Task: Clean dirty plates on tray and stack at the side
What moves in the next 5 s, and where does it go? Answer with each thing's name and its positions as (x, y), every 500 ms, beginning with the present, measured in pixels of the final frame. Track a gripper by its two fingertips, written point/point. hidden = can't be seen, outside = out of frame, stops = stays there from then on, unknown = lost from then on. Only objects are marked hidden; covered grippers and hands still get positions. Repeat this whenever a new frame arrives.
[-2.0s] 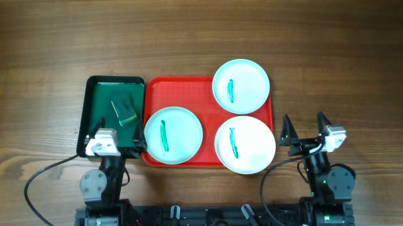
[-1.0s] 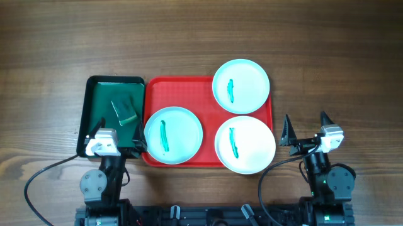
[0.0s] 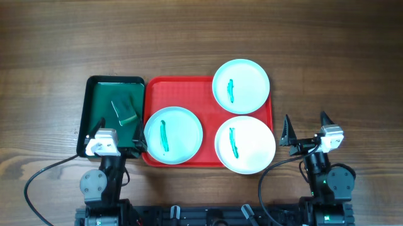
pale green plate: (173, 136) (173, 136) (173, 136) (173, 136) (173, 136) (173, 136) (173, 136) (173, 136) (173, 136) (174, 128) (175, 114)
robot's left gripper: (104, 118)/(138, 119) (104, 118)/(138, 119) (104, 118)/(138, 119) (104, 118)/(137, 118) (101, 120)/(135, 119) (90, 118)/(126, 113) (102, 111)/(133, 101) (97, 122)/(123, 104) stops
robot's right gripper: (286, 116)/(320, 112) (286, 116)/(320, 112) (286, 116)/(320, 112) (282, 117)/(316, 112) (279, 119)/(312, 111) (274, 103)/(306, 91) (253, 88)/(272, 87) (214, 121)/(231, 118) (197, 124)/(206, 122) (198, 122)/(199, 122) (198, 107)/(211, 106)

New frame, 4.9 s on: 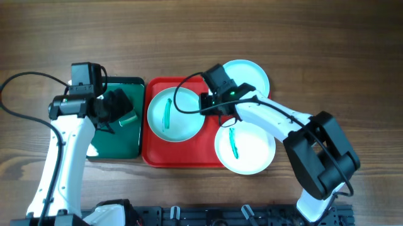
green sponge: (124, 110) (124, 110) (124, 110) (125, 111) (125, 112) (124, 111) (123, 111) (123, 112) (144, 110) (162, 114) (167, 122)
robot's left gripper: (97, 122)/(125, 105) (101, 120)/(127, 105) (119, 114)/(129, 108) (120, 110)/(129, 106) (124, 107)/(125, 106) (121, 107)/(128, 105) (122, 105)/(122, 105) (120, 103)/(120, 103) (141, 97)/(141, 97) (163, 109)/(163, 109) (177, 118)/(177, 118)
robot's right gripper: (201, 106)/(209, 105) (200, 112)/(202, 112) (200, 112)/(201, 112) (200, 112)/(201, 112) (200, 112)/(201, 112) (200, 112)/(201, 112) (200, 112)/(200, 112) (200, 112)/(201, 112) (199, 113)/(200, 113) (202, 113)/(203, 113) (206, 112)/(206, 112)

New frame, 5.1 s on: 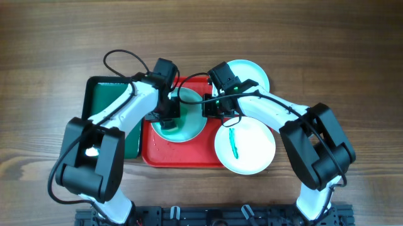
pale green plate: (179, 115) (179, 113) (179, 110) (179, 112) (179, 113) (180, 115) (182, 112) (193, 106) (209, 102) (208, 95) (212, 89)
green sponge: (168, 124) (170, 117) (173, 111) (176, 109) (193, 108) (172, 118) (167, 110) (157, 100) (151, 94) stops
robot's left gripper: (169, 118)/(169, 118) (184, 103)/(184, 103) (168, 101)/(168, 101) (173, 101)/(173, 101) (191, 104)/(191, 104) (184, 120)/(184, 120) (168, 116)/(168, 116) (159, 93)/(159, 93) (149, 84)/(149, 84) stops
robot's right gripper: (206, 112)/(206, 112) (206, 111)/(207, 111) (206, 111)/(206, 111) (206, 111)/(206, 111) (206, 111)/(206, 111) (206, 111)/(206, 111) (206, 112)/(206, 112) (207, 112)/(207, 112) (239, 99)/(239, 99) (236, 93)/(236, 93) (238, 86)/(238, 86)

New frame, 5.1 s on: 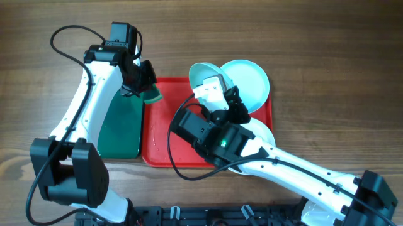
pale green plate: (213, 89) (209, 104) (303, 83) (312, 106) stops
white plate: (245, 145) (245, 145) (245, 145) (245, 145) (245, 145) (241, 146) (208, 151) (204, 151) (203, 151) (188, 123) (181, 120)
green sponge: (151, 94) (151, 94) (155, 95) (155, 95) (155, 95) (155, 95) (155, 95) (155, 95) (155, 95) (155, 95) (169, 117)
robot's left gripper: (149, 85)/(149, 85) (149, 86)/(149, 86) (152, 86)/(152, 86) (152, 86)/(152, 86) (152, 86)/(152, 86) (152, 86)/(152, 86) (152, 86)/(152, 86) (152, 86)/(152, 86) (152, 86)/(152, 86) (152, 86)/(152, 86) (167, 108)/(167, 108)
robot's right gripper: (236, 87)/(237, 87) (230, 100)/(231, 100) (337, 94)/(337, 94) (330, 121)/(337, 128) (271, 133)/(285, 136) (272, 140)/(273, 141) (240, 138)/(240, 138) (229, 126)/(238, 124) (229, 142)/(233, 141) (217, 119)/(218, 119) (209, 121)/(209, 121)

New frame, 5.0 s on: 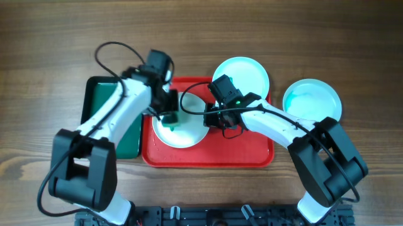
white plate: (181, 120) (180, 120) (179, 119) (178, 121) (177, 123) (177, 122) (177, 122) (176, 122) (176, 123) (175, 123) (190, 118)
green sponge: (170, 118) (174, 119) (179, 119) (171, 124) (167, 127) (177, 126) (188, 124) (188, 120) (184, 122) (182, 124) (170, 116)
robot's left gripper: (170, 111)/(170, 111) (168, 114)/(168, 114) (178, 111)/(178, 111) (180, 111)/(180, 111) (164, 112)/(164, 112) (177, 122)/(177, 122) (191, 119)/(191, 119) (185, 126)/(185, 126) (175, 124)/(175, 124) (169, 123)/(169, 123) (154, 90)/(154, 90)
robot's right gripper: (209, 121)/(209, 121) (207, 121)/(207, 121) (207, 121)/(207, 121) (206, 122)/(206, 122) (205, 121)/(205, 121) (204, 121)/(204, 121) (204, 121)/(204, 121) (204, 122)/(204, 122) (204, 122)/(204, 122) (203, 122)/(204, 122) (198, 119)/(203, 120)

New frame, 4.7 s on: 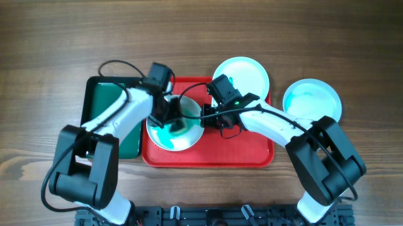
white plate: (175, 123) (200, 115) (220, 106) (215, 90) (247, 87) (276, 86) (290, 94) (305, 101) (311, 104) stops
pale blue plate: (241, 84) (241, 84) (241, 84) (241, 84) (241, 84) (241, 84) (241, 84) (241, 84) (235, 93) (227, 108) (214, 118)
green sponge: (176, 125) (166, 111) (157, 99) stops
robot's left gripper: (176, 120)/(176, 120) (154, 90)/(154, 90) stops
robot's right gripper: (203, 122)/(204, 122) (203, 124)/(203, 125) (249, 107)/(249, 107) (239, 93)/(239, 93) (243, 108)/(244, 108) (321, 94)/(321, 94) (333, 117)/(340, 125) (270, 93)/(282, 96) (258, 101)/(267, 103) (239, 117)/(252, 117) (236, 106)/(237, 106)

